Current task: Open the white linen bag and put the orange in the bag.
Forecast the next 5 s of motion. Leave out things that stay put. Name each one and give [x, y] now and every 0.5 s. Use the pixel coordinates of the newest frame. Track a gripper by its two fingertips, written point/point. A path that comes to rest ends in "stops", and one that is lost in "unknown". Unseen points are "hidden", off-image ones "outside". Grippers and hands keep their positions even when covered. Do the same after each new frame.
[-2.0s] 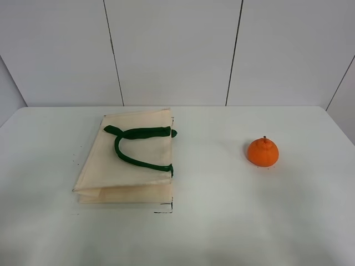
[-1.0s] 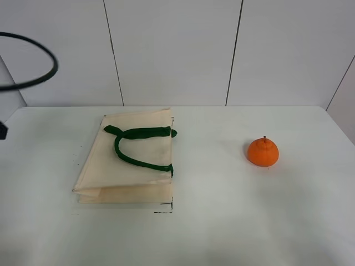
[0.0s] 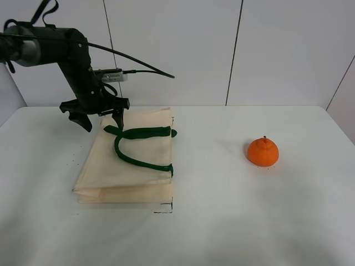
white linen bag with green handles: [130, 158] [130, 158] [130, 158] [130, 158] [130, 158] [130, 158] [129, 154] [130, 145] [134, 141] [136, 139] [136, 139]
left gripper: [89, 131]/[121, 130] [104, 148]/[134, 148] [110, 157]/[138, 158] [115, 153]/[135, 154] [120, 136]/[132, 137] [125, 120]/[130, 120] [119, 76]/[124, 76] [111, 46]/[116, 47] [111, 39]/[116, 40] [110, 36]/[115, 37] [110, 36]/[115, 37]
right gripper: outside outside outside outside outside outside outside outside [286, 134]/[310, 132] [259, 142]/[285, 135] [257, 156]/[268, 147]

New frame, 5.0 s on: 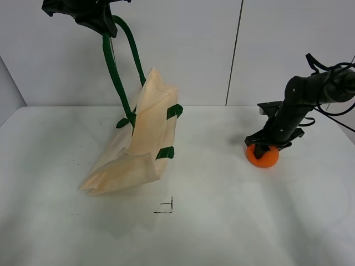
orange: [262, 154] [258, 126] [192, 83] [156, 114] [151, 119] [139, 148] [136, 148] stops
right gripper: [257, 158]/[268, 149] [255, 130]/[263, 120] [187, 89]/[194, 76] [152, 120]/[156, 106] [147, 124]/[152, 111] [146, 129]/[159, 122] [181, 122]/[209, 113] [227, 114]/[258, 108] [260, 110]/[292, 108] [281, 134]/[319, 128] [337, 214]/[354, 211]

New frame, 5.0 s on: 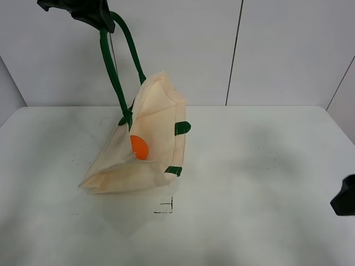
white linen bag with green handles: [141, 140] [141, 140] [142, 144] [144, 156] [144, 160] stops
left gripper: [108, 32]/[113, 33] [108, 32]/[113, 33] [117, 56]/[122, 57] [135, 109]/[142, 109] [121, 125]/[145, 124] [85, 121]/[110, 123] [49, 128]/[77, 128] [5, 159]/[37, 158] [0, 209]/[0, 208] outside outside

